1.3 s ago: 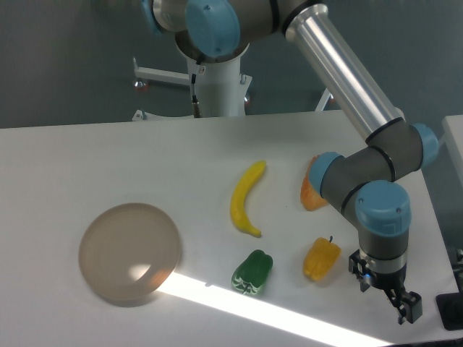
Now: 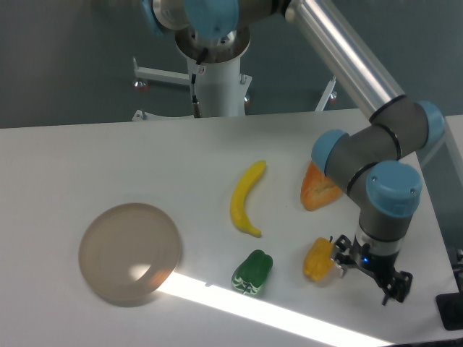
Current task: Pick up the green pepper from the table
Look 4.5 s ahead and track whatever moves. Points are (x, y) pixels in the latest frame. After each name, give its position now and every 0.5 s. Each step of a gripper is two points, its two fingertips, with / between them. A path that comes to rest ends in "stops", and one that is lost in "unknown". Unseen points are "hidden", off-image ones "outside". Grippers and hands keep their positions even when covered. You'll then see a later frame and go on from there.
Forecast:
green pepper: (252, 272) (252, 272) (252, 272) (252, 272) (252, 272) (252, 272) (261, 270) (281, 261) (305, 245) (318, 236)
gripper: (386, 301)/(346, 275) (337, 271)/(297, 254) (298, 269)/(260, 251) (279, 271)/(242, 253) (276, 272)/(241, 254) (275, 274)/(241, 256) (266, 272)/(253, 265) (300, 260)/(286, 252) (330, 236)/(317, 227) (331, 238)/(318, 229)

